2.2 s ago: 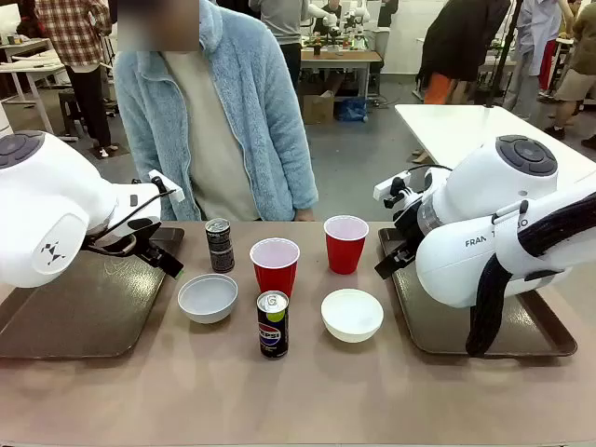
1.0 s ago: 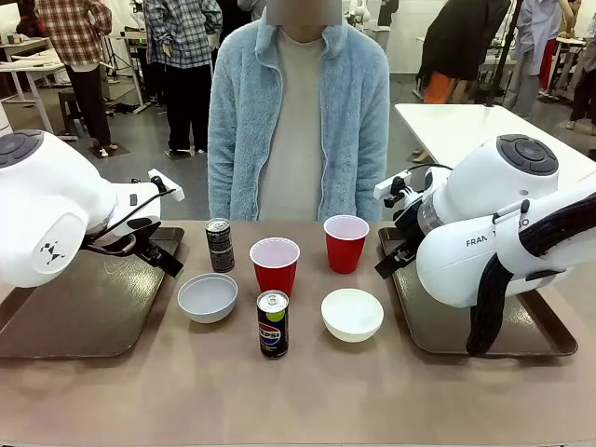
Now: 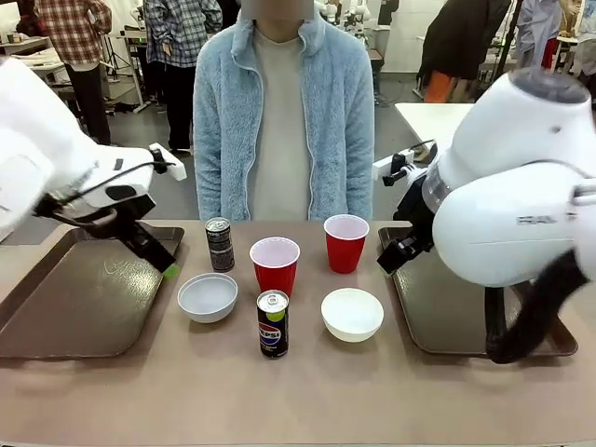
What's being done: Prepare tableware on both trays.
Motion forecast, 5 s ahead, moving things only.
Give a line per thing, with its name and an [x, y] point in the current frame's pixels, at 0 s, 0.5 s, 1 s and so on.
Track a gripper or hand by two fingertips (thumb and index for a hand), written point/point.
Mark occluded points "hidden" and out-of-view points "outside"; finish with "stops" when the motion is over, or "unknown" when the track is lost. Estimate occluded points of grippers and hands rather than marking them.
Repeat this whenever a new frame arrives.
red plastic cup: [346, 244] [346, 244] [346, 244] [346, 244] [346, 244] [346, 244] [346, 244] [346, 244] [346, 244] [354, 221] [402, 213]
hand on the right: outside outside outside outside outside outside [364, 224]/[372, 234] [347, 216]/[373, 230] [337, 223]/[369, 238] [346, 209]/[375, 224] [386, 204]/[418, 212]
robot's left gripper: [168, 275]/[139, 250] [121, 300]/[90, 273] [124, 291]/[94, 270] [85, 237]/[69, 255] [35, 250]/[26, 282] outside outside outside outside [66, 245]/[32, 259] [158, 267]/[111, 265]
robot's right gripper: [426, 250]/[389, 273] [472, 289]/[426, 311] [468, 284]/[422, 301] [507, 245]/[474, 220] [563, 270]/[549, 232] outside/[589, 269] outside stops

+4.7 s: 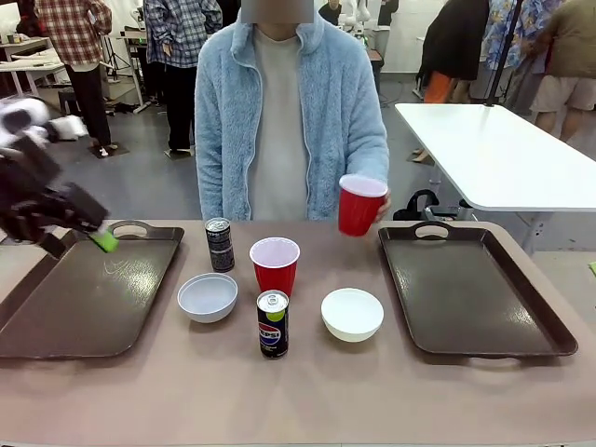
red plastic cup: [360, 205] [430, 219] [460, 228] [463, 234] stops
light gray bowl: [208, 298] [208, 298] [208, 298] [208, 298] [208, 298] [206, 296] [207, 298] [175, 291] [128, 242] [101, 224] [16, 329]
black can with white print: [220, 245] [220, 245] [220, 245] [220, 245] [220, 245] [220, 245] [220, 245] [220, 245] [220, 245] [179, 221] [141, 229]
hand on the left: outside outside outside outside outside outside [218, 218]/[200, 229] [229, 213]/[199, 231] [235, 244]/[210, 264] [196, 220]/[169, 237] [156, 230]/[129, 243]
hand on the right: [352, 194]/[382, 210] [409, 211]/[442, 214] outside outside outside outside outside outside outside outside outside
robot's left gripper: [115, 250]/[70, 255] [174, 276]/[128, 273] [189, 273]/[147, 271] [192, 288]/[151, 283] [192, 295]/[176, 293] [188, 295]/[181, 294] [186, 295]/[184, 295] [158, 294]/[156, 294] [103, 243]/[101, 243] [80, 229]/[78, 229] outside

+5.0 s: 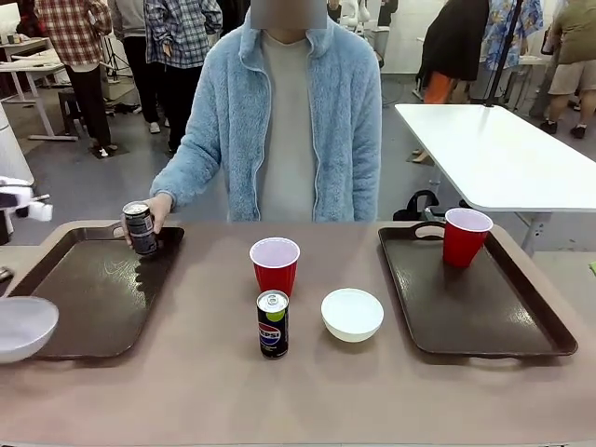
light gray bowl: [16, 329] [47, 318] [79, 307] [110, 296] stops
hand on the right: outside outside outside outside outside outside outside outside [314, 193]/[316, 202] [294, 240]/[307, 257] [279, 284]/[285, 314]
robot's left gripper: outside outside [63, 294]/[61, 293] [101, 296]/[74, 296] [101, 293]/[78, 292] [106, 279]/[63, 276] [106, 274]/[61, 271] [102, 267]/[58, 268] [43, 218]/[18, 244] outside outside
robot's right gripper: outside outside outside outside outside outside outside outside [578, 286]/[545, 261] [474, 289]/[429, 283] [433, 304]/[389, 303]

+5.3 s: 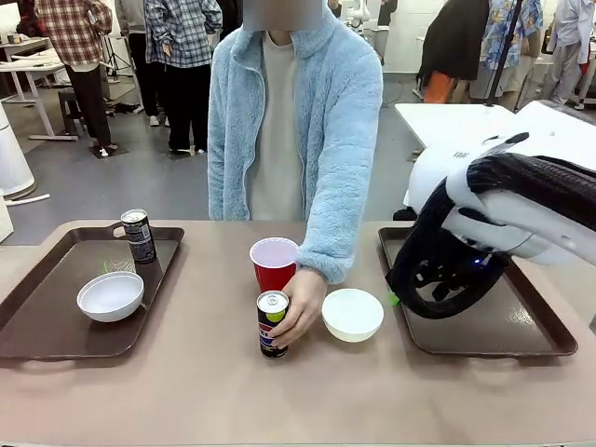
black and lime Pepsi can: [273, 324] [282, 249] [286, 99] [290, 112] [381, 193] [498, 277] stops
hand on the right: [278, 295]/[270, 334] [291, 226]/[277, 257] [301, 91]/[272, 104] [304, 106]/[283, 113] [384, 183]/[387, 190] [486, 264]/[508, 278] [410, 238]/[425, 246] [358, 226]/[367, 233] outside outside outside
robot's right gripper: [438, 300]/[395, 302] [493, 299]/[450, 298] [496, 301]/[452, 301] [495, 301]/[452, 302] [495, 301]/[452, 302] [473, 298]/[429, 303] [452, 279]/[408, 280] [432, 268]/[387, 269] [432, 267]/[387, 268] [412, 273]/[370, 283] [392, 284]/[354, 295]

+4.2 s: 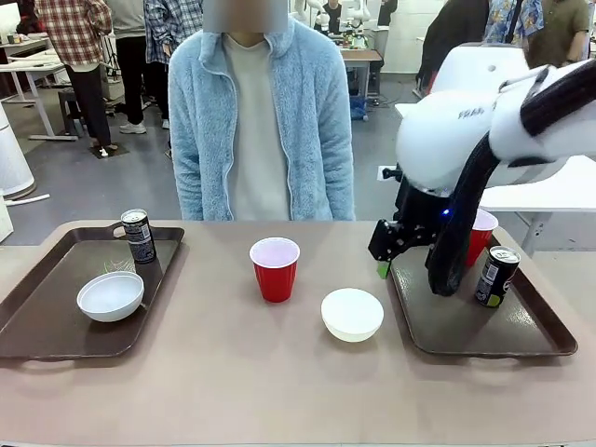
red plastic cup: [275, 269] [275, 269] [275, 269] [275, 269] [275, 269] [275, 269] [276, 272] [270, 193] [247, 148] [126, 155] [73, 234]
white bowl: [352, 315] [352, 315] [352, 315] [352, 315] [352, 315] [346, 315] [410, 351] [446, 341] [445, 343] [440, 332] [452, 291]
hand on the left: outside outside outside outside [226, 218]/[219, 225] [268, 233]/[234, 271] [282, 258]/[259, 282] [272, 186]/[258, 220] [252, 143]/[236, 165] [130, 140]/[99, 154] [101, 234]/[65, 229]
robot's right gripper: [429, 271]/[384, 275] [402, 275]/[361, 286] [391, 287]/[353, 299] [377, 303]/[358, 309] [378, 301]/[360, 307] [370, 304]/[369, 305] [424, 330]/[423, 330] [470, 325]/[469, 325] [469, 328]/[468, 328] [466, 320]/[465, 321] [481, 283]/[479, 283]

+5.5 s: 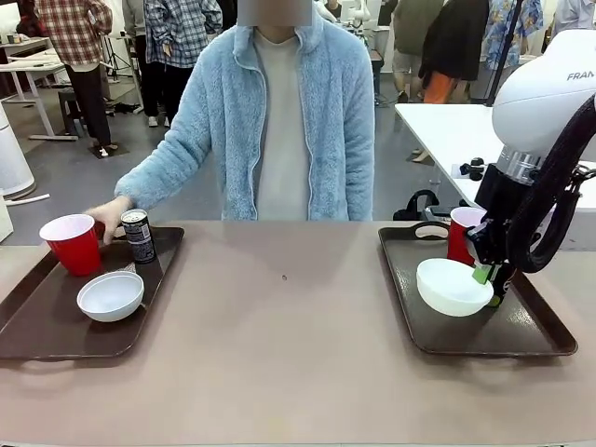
white bowl: [454, 287] [448, 295] [444, 299] [440, 303] stops
robot's right gripper: [484, 281]/[483, 281] [477, 290]/[476, 291] [473, 292]/[472, 292] [487, 290]/[449, 292] [495, 276]/[455, 280] [523, 275]/[479, 283] [553, 276]/[504, 276] [543, 276]/[496, 280] [543, 276]/[496, 280] [572, 269]/[544, 255] [588, 290]/outside

